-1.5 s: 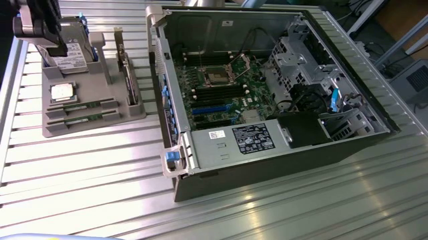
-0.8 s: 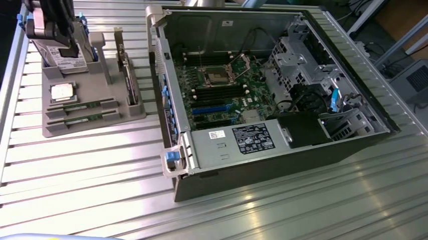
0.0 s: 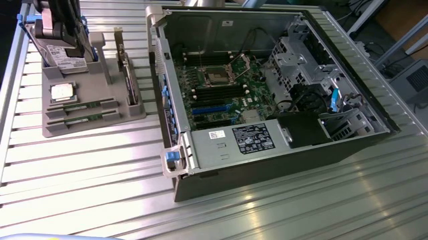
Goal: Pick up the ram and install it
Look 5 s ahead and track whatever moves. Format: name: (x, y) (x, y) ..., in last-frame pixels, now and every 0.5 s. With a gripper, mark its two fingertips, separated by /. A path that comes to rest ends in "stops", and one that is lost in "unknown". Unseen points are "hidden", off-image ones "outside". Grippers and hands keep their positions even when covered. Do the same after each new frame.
gripper: (77, 53)/(77, 53) (78, 50)/(77, 55) (78, 48)/(77, 58) (79, 49)/(77, 59) (80, 52)/(78, 61) (81, 54)/(79, 63) (82, 56)/(80, 65) (82, 59)/(81, 68) (83, 61)/(82, 70) (84, 64)/(83, 73) (85, 65)/(83, 74)

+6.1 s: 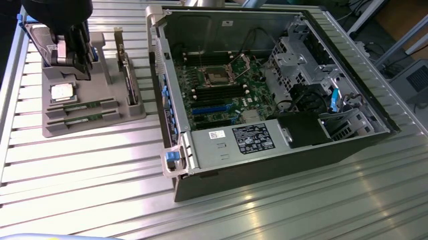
gripper: (86, 68)/(85, 77) (87, 69)/(85, 78) (87, 70)/(85, 79) (87, 71)/(86, 80) (87, 72)/(86, 81) (88, 73)/(86, 81) (88, 74)/(87, 82) (89, 75)/(87, 84) stops

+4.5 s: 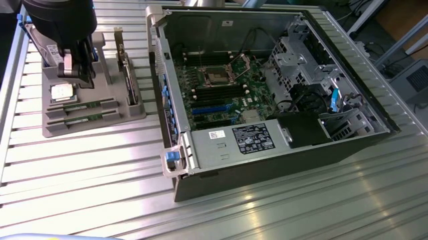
gripper: (89, 77)/(88, 85) (90, 78)/(88, 86) (90, 79)/(89, 87) (91, 80)/(89, 88) (91, 81)/(90, 89) (92, 82)/(90, 91) (92, 83)/(91, 92) (92, 84)/(91, 93) stops

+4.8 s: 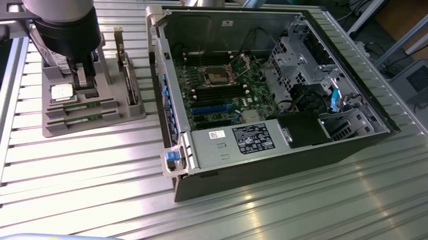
gripper: (91, 86)/(92, 95) (91, 87)/(92, 95) (89, 87)/(90, 95) (87, 87)/(88, 96) (85, 88)/(87, 96) (85, 88)/(86, 97) stops

